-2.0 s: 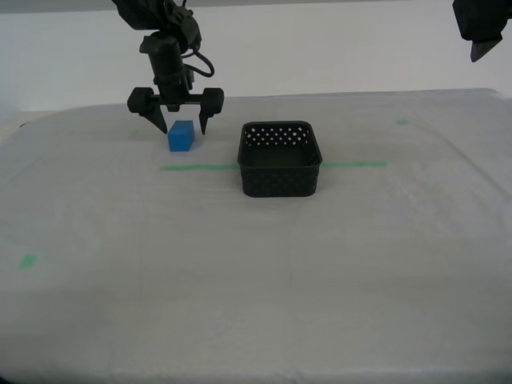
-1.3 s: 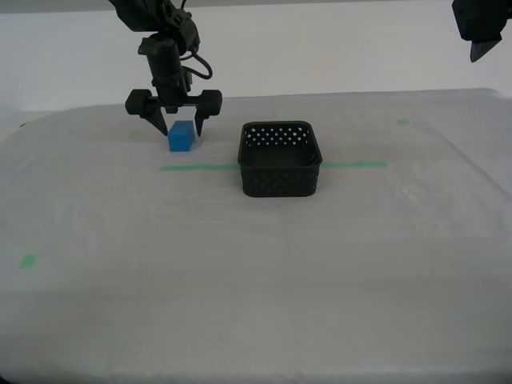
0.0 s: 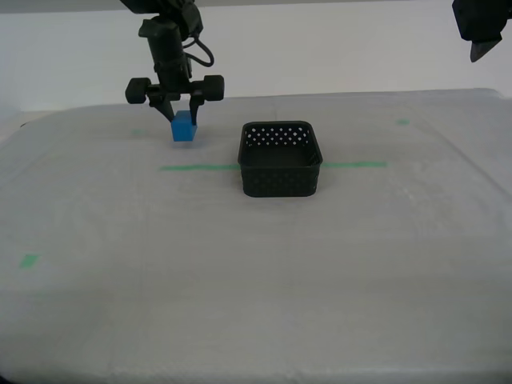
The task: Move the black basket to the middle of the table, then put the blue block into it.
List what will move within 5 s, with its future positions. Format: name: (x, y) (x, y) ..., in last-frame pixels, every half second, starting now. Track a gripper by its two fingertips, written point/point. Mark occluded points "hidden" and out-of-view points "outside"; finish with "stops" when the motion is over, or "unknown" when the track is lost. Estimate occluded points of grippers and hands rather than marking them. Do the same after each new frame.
blue block: (184, 126) (207, 111) (242, 110) (269, 114) (273, 123) (272, 145) (271, 156) stops
left gripper: (174, 123)/(194, 125) (196, 108)/(218, 110) (231, 109)/(255, 109) (257, 114)/(281, 113) (260, 122)/(286, 121) (256, 125)/(287, 124) (250, 125)/(294, 124) (236, 117)/(286, 116) (218, 102)/(268, 102) (180, 91)/(231, 90) (112, 88)/(166, 87)

